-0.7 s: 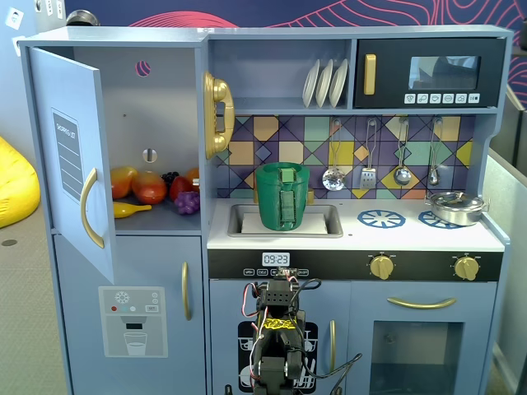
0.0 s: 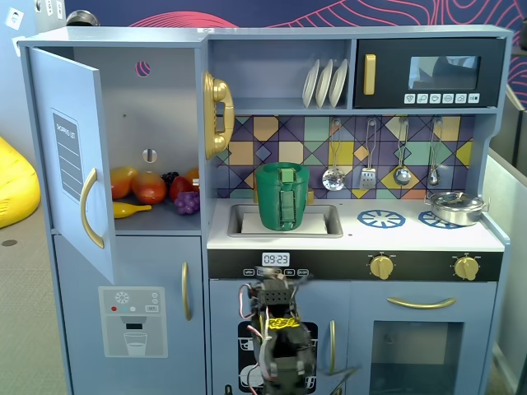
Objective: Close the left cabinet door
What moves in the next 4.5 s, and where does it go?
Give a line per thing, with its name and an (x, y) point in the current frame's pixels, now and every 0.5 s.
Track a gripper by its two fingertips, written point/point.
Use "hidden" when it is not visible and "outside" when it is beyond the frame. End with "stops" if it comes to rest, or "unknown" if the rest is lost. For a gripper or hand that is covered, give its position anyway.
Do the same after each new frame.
blue cabinet door with shopping list: (75, 160) (75, 160) (75, 160) (79, 158) (98, 149) (110, 143) (117, 139) stops
black robot gripper: (263, 288)/(257, 295) (180, 287)/(174, 295) (96, 286)/(92, 296) (39, 277)/(35, 290) (88, 241)/(82, 253) (127, 223)/(119, 233) (158, 218)/(150, 225) (212, 250)/(203, 254) (279, 285)/(269, 289) (281, 287)/(271, 290)

